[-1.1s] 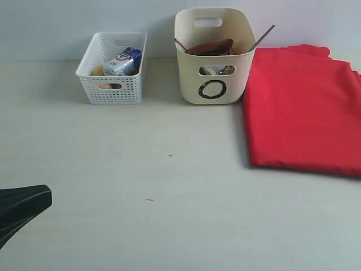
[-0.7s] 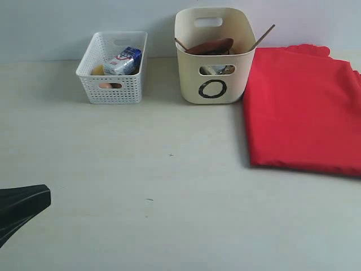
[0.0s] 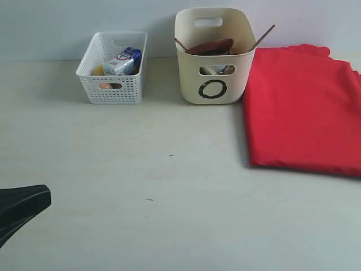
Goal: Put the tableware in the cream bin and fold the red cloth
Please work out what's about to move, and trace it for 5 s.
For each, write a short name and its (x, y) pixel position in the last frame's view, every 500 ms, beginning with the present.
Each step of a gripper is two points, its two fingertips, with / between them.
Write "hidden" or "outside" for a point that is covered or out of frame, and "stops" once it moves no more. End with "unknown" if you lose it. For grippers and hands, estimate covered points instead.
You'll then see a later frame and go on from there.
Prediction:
robot's left gripper: (45, 196)/(46, 196) (45, 196)/(46, 196) (45, 196)/(46, 196) (45, 196)/(46, 196) outside outside outside outside stops

